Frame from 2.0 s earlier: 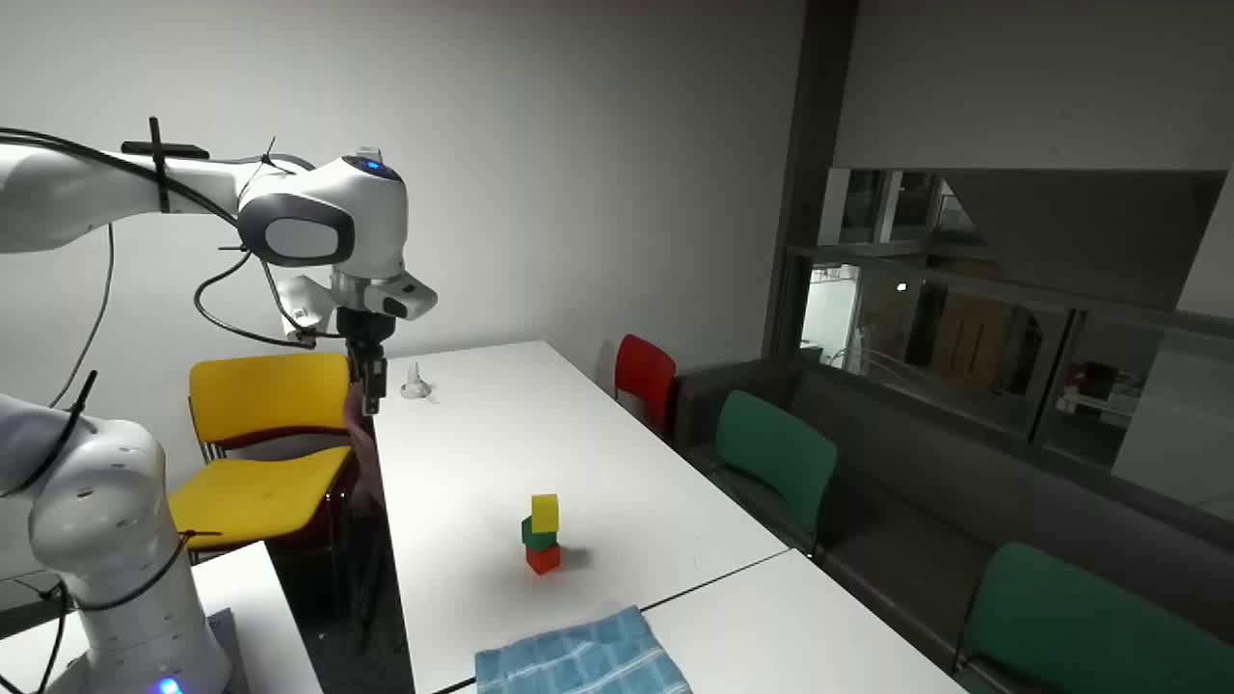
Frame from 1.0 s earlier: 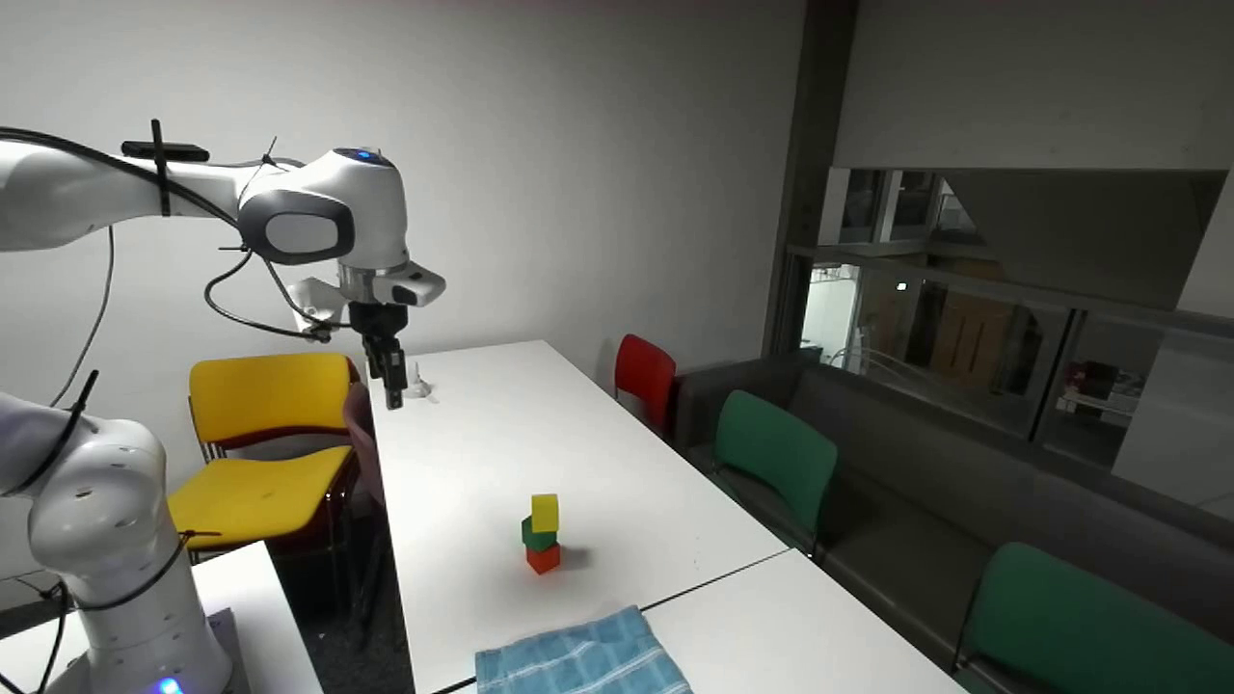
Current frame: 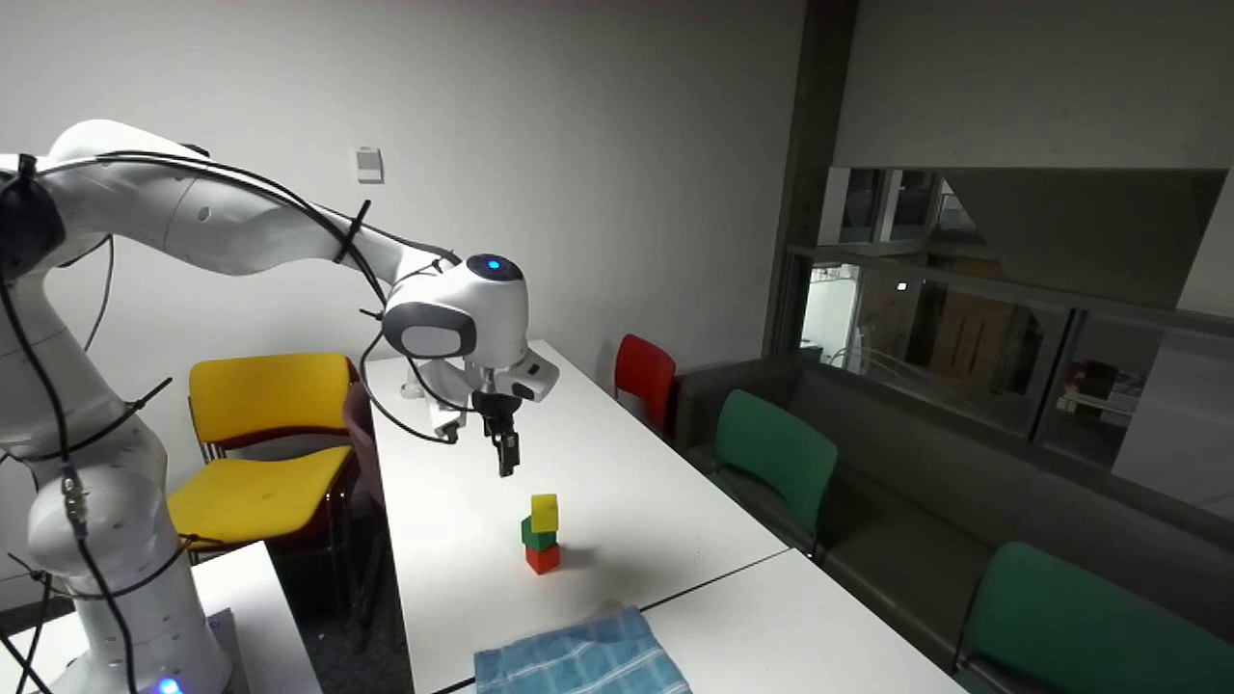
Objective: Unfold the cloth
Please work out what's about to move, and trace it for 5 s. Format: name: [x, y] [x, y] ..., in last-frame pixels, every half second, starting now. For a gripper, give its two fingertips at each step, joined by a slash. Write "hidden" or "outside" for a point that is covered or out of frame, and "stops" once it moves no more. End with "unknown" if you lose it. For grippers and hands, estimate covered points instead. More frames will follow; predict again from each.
gripper: [507, 476]/[492, 439] [517, 467]/[501, 430] [554, 472]/[550, 437] [556, 556]/[563, 516] [553, 579]/[558, 540] [557, 586]/[556, 551] [563, 578]/[562, 544] [576, 564]/[575, 541] [592, 603]/[589, 581] [610, 625]/[598, 602] [619, 633]/[603, 608]

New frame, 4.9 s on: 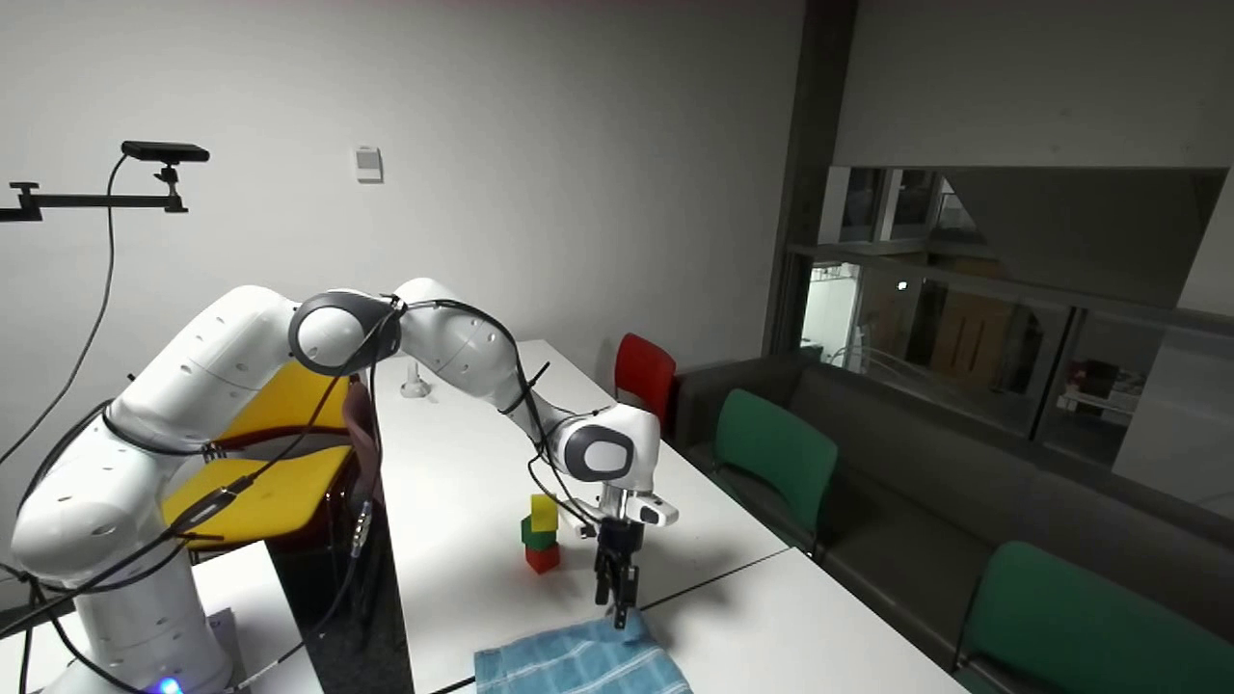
gripper: [618, 631]/[602, 607] [612, 634]/[603, 608] [608, 635]/[603, 615] [605, 631]/[604, 627] [610, 630]/[610, 630] [614, 614]/[613, 595] [603, 604]/[599, 574] [598, 620]/[594, 590] [602, 639]/[598, 609] [603, 648]/[601, 621] [602, 647]/[601, 632]

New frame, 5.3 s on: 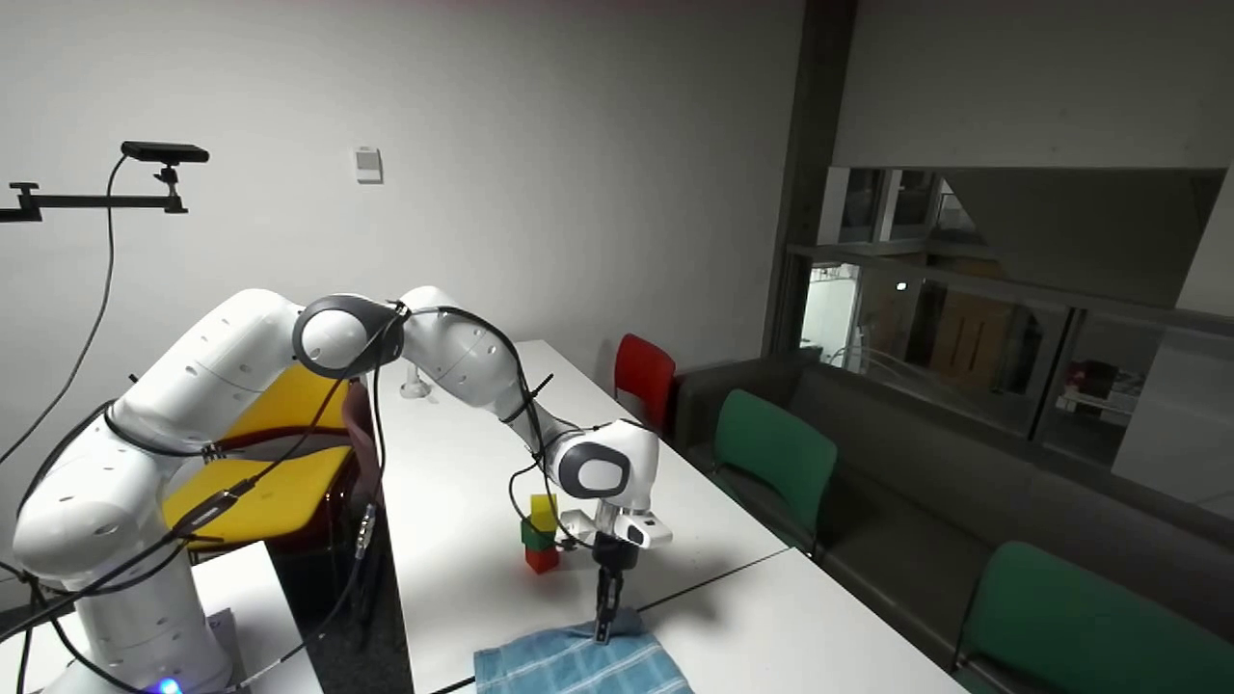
blue checked cloth: [582, 663] [583, 662] [584, 660] [587, 647] [588, 639] [591, 636] [599, 633] [609, 637] [602, 642] stops
gripper: [601, 644]/[601, 638] [610, 646]/[610, 645] [621, 627]/[621, 627] [611, 568]/[611, 568] [606, 546]/[606, 547] [608, 545]/[608, 546] [614, 530]/[614, 531] [611, 538]/[611, 539] [608, 555]/[608, 556] [607, 567]/[607, 568] [602, 564]/[601, 579]

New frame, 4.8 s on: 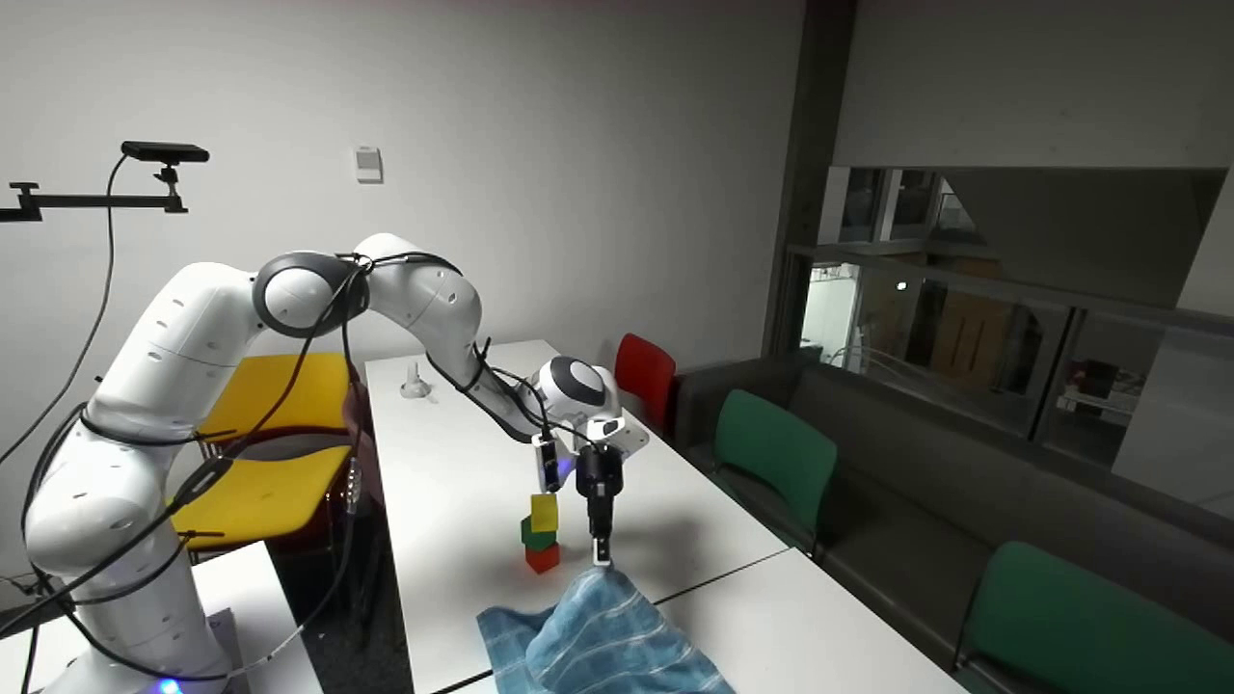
gripper: [605, 566]/[605, 575] [601, 566]/[600, 582] [615, 587]/[608, 582] [603, 610]/[594, 587] [583, 639]/[572, 611] [585, 663]/[564, 641] [579, 677]/[553, 656] [575, 682]/[547, 662] [576, 680]/[547, 660] [595, 680]/[558, 670] [613, 672]/[568, 676]

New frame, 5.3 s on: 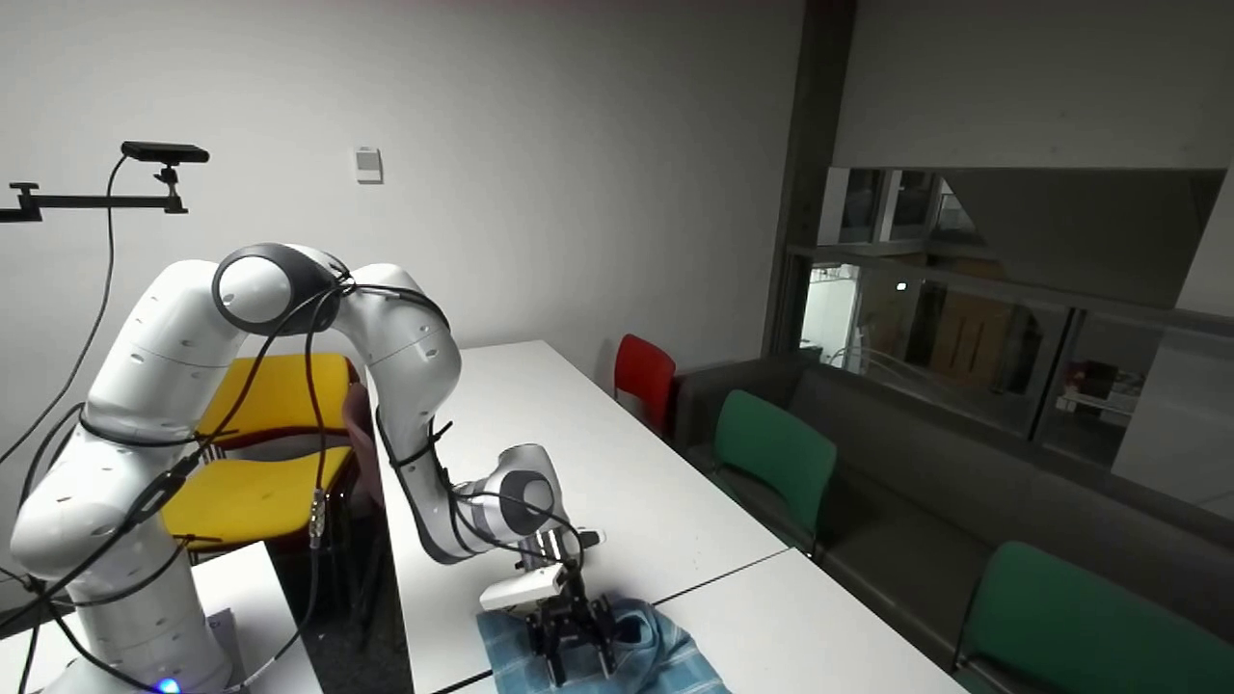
gripper: [611, 675]/[564, 681] [599, 686]/[551, 691] [594, 687]/[546, 691] [595, 686]/[547, 692] [601, 687]/outside outside [587, 692]/outside [599, 679]/[597, 679] [607, 654]/[605, 654] [613, 628]/[611, 628] [649, 594]/[648, 595]

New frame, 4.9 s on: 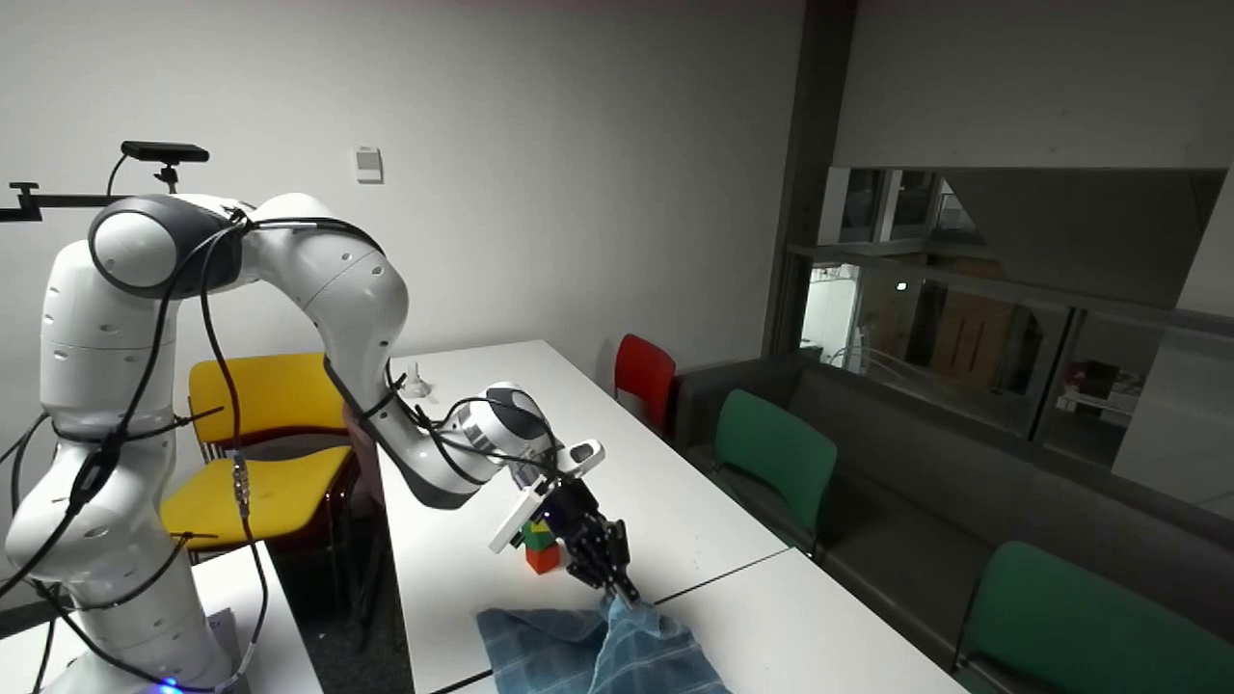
blue checked cloth: [600, 650] [607, 645] [613, 640] [622, 628] [633, 622] [634, 619] [634, 622] [631, 626] [627, 630] stops
gripper: [636, 606]/[634, 607] [680, 568]/[678, 570] [707, 558]/[706, 559] [709, 508]/[707, 510] [695, 477]/[694, 479] [688, 471]/[687, 473] [692, 472]/[679, 489] [692, 467]/[659, 498] [680, 480]/[639, 499] [683, 486]/[641, 502] [707, 534]/[663, 554]

